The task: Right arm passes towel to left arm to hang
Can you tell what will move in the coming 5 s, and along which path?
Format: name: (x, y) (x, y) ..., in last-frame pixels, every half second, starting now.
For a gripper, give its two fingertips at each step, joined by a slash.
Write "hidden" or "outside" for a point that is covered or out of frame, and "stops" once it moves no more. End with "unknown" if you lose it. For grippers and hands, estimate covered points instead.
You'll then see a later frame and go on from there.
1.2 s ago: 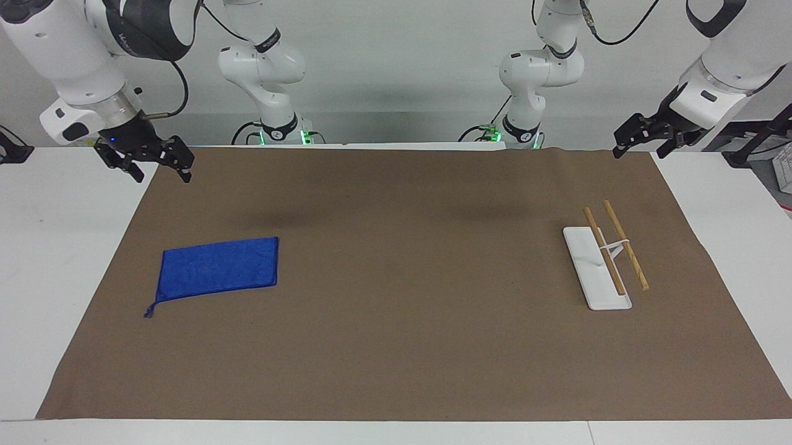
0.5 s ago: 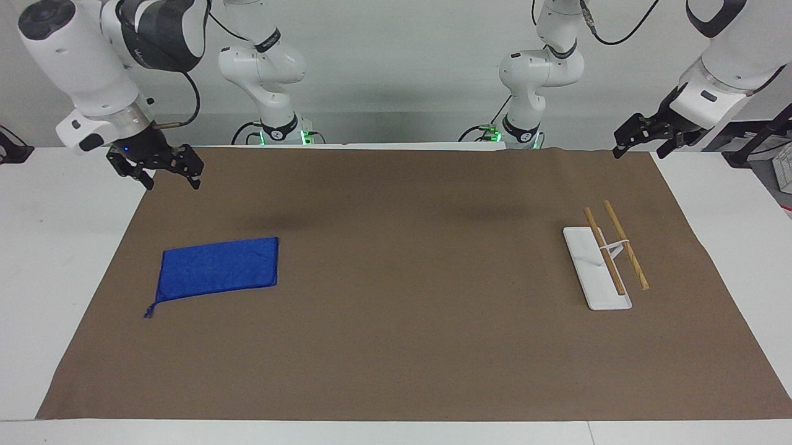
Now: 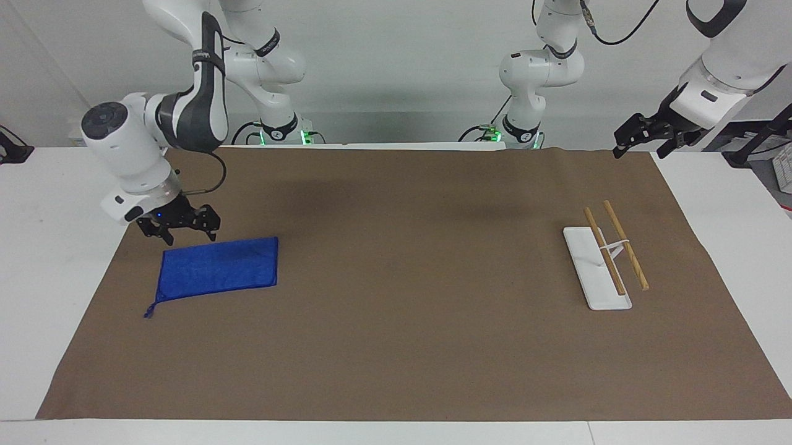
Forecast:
blue towel: (218, 268) (218, 268) (217, 268) (218, 267) (235, 258) (311, 224) (391, 198) (452, 184) (478, 176) stops
robot's left gripper: (619, 154)/(660, 154) (619, 154)/(660, 154) (619, 154)/(660, 154) (619, 154)/(660, 154) (619, 154)/(660, 154) (619, 154)/(660, 154) (622, 155)/(662, 153) (596, 180)/(613, 156) (550, 188)/(541, 158) (525, 194)/(507, 165) (508, 200)/(495, 182)
robot's right gripper: (173, 243)/(213, 239) (184, 269)/(220, 261) (186, 273)/(220, 265) (201, 272)/(208, 270) (209, 253)/(210, 253) (292, 211)/(293, 211) (374, 184)/(375, 184) (437, 173)/(438, 174) (475, 164)/(476, 165) stops

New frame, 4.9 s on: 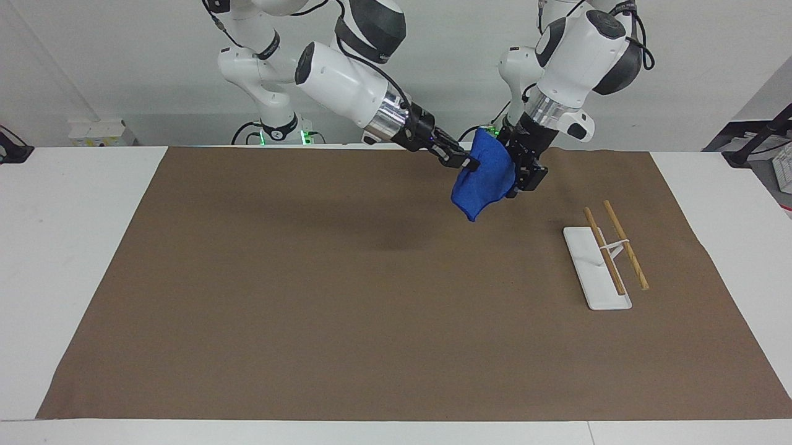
blue towel: (484, 176) (481, 176) (483, 176) (484, 187) (575, 237) (594, 244) (628, 247) (627, 248) (614, 254) (608, 258) (608, 258)
robot's left gripper: (510, 198)/(494, 175) (503, 196)/(500, 191) (502, 194)/(502, 194) (520, 200)/(519, 199) (584, 220)/(584, 219) (624, 234)/(624, 233) (683, 239)/(682, 238) (680, 236)/(679, 236) (667, 230)/(664, 224) (701, 220)/(695, 198) (657, 180)/(681, 164)
robot's right gripper: (477, 165)/(477, 166) (477, 165)/(477, 166) (476, 165)/(477, 166) (457, 169)/(472, 176) (347, 202)/(382, 205) (218, 193)/(259, 192) (154, 177)/(200, 176) (159, 174)/(204, 173) (159, 174)/(204, 173) (155, 169)/(201, 168) (155, 169)/(201, 168)

